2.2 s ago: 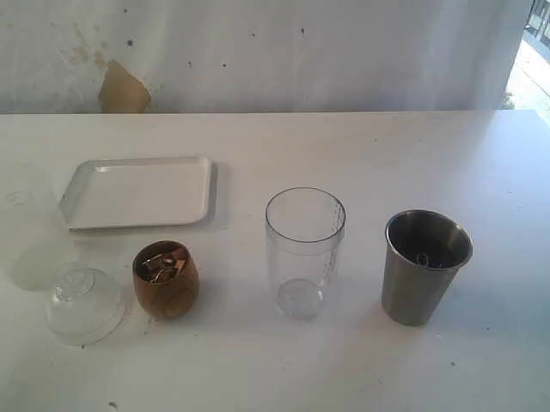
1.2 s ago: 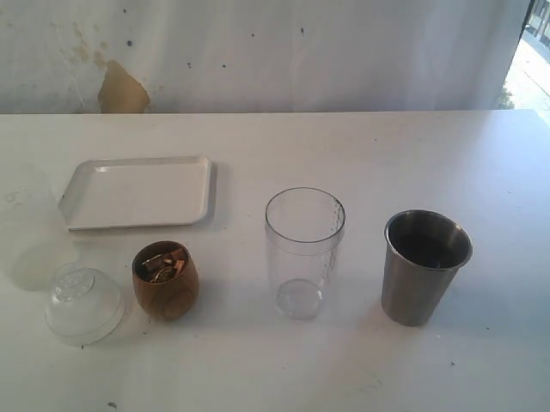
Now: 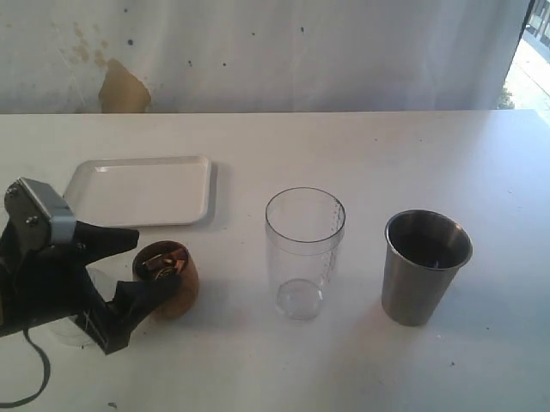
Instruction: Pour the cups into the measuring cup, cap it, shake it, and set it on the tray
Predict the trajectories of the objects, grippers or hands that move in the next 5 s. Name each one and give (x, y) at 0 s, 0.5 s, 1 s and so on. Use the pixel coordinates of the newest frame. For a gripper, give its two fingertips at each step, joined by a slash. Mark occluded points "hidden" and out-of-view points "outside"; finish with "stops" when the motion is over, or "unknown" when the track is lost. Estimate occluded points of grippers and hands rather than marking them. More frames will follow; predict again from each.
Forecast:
wooden cup: (166, 280) (166, 280) (166, 279) (166, 277) (166, 274) (168, 272) (176, 264) (190, 215) (216, 134) (275, 126) (284, 126)
brown and gold pieces: (163, 267) (163, 267) (163, 266) (164, 264) (164, 261) (167, 259) (175, 251) (187, 203) (213, 122) (274, 118) (285, 124)
robot's left gripper: (138, 241)/(177, 285) (135, 242)/(178, 285) (150, 252)/(188, 301) (148, 246)/(187, 293) (163, 242)/(201, 283) (176, 239)/(211, 281) (183, 248)/(209, 289) (197, 210)/(224, 251) (230, 103)/(262, 138) (289, 110)/(312, 159) (295, 96)/(311, 153)

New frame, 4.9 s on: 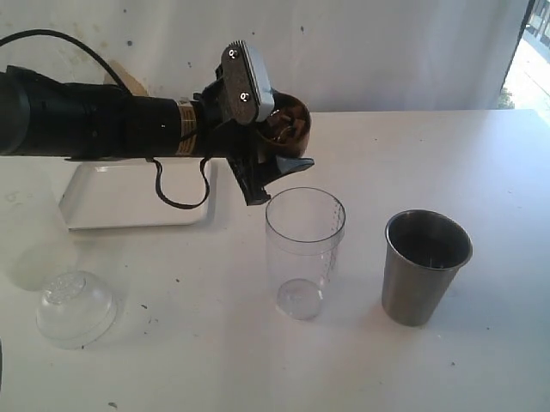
wooden cup: (280, 127) (302, 124) (302, 125) (302, 126) (302, 128) (308, 131) (311, 134) (308, 141) (311, 142) (315, 142) (314, 139)
brown and gold pieces: (281, 124) (303, 124) (305, 129) (305, 131) (305, 134) (311, 139) (314, 143) (309, 152) (313, 154) (315, 157) (308, 209)
robot's left gripper: (294, 105)/(310, 162) (320, 96)/(331, 160) (325, 94)/(323, 162) (328, 94)/(319, 161) (333, 95)/(315, 159) (344, 98)/(318, 156) (352, 105)/(321, 157) (349, 107)/(315, 155) (346, 121)/(311, 165) (357, 119)/(317, 158) (355, 126)/(310, 152)

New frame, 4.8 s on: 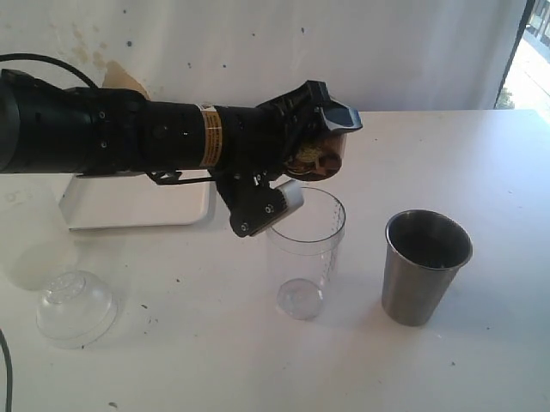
wooden cup: (315, 142) (312, 135) (314, 130) (294, 75) (220, 91) (239, 144) (245, 174) (245, 179) (246, 184) stops
brown and gold pieces: (313, 161) (300, 282) stops
robot's left gripper: (358, 122)/(316, 155) (354, 125)/(310, 151) (353, 110)/(313, 148) (294, 41)/(318, 106) (207, 88)/(253, 101) (234, 134)/(273, 152) (243, 162)/(278, 183) (235, 160)/(282, 188) (218, 89)/(275, 114) (185, 32)/(187, 32) outside

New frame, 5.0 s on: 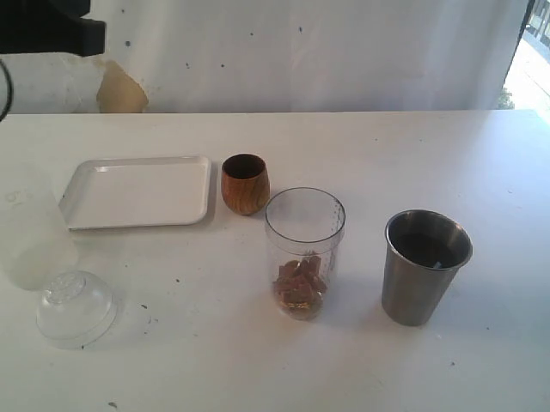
robot's right gripper: outside outside outside outside outside outside outside outside outside outside (500, 237)/outside

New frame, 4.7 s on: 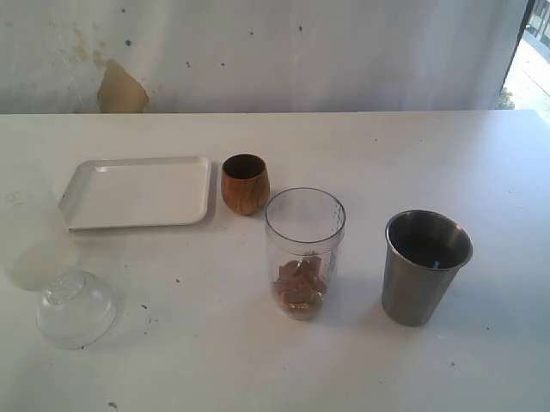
robot's right gripper: outside (488, 230)/outside (451, 254)/(548, 234) (415, 275)/(502, 245) (403, 284)/(484, 252) (390, 280)/(465, 253) (383, 275)/(456, 249) (373, 272)/(442, 248) (371, 264)/(440, 243) (365, 265)/(432, 242) (377, 261)/(428, 245)

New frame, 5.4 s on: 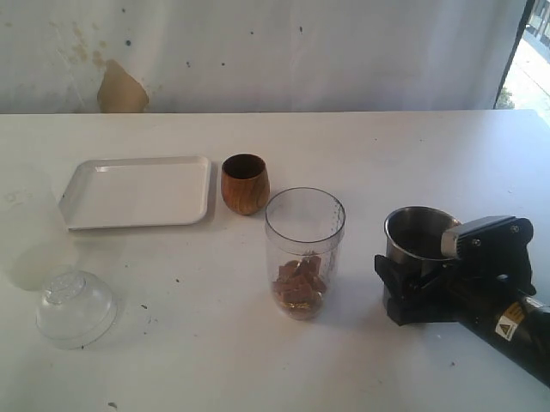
steel cup: (423, 263) (421, 247) (413, 196) (383, 142) (348, 122) (340, 127) (335, 126) (331, 122) (328, 118) (328, 122) (327, 123)
robot's right gripper: (378, 261)/(428, 245) (378, 253)/(429, 237) (373, 188)/(424, 174) (351, 134)/(400, 116) (314, 136)/(354, 100) (305, 153)/(341, 111) (302, 158)/(333, 109) (296, 152)/(328, 100) (292, 143)/(323, 90) (297, 153)/(325, 99) (300, 156)/(326, 100)

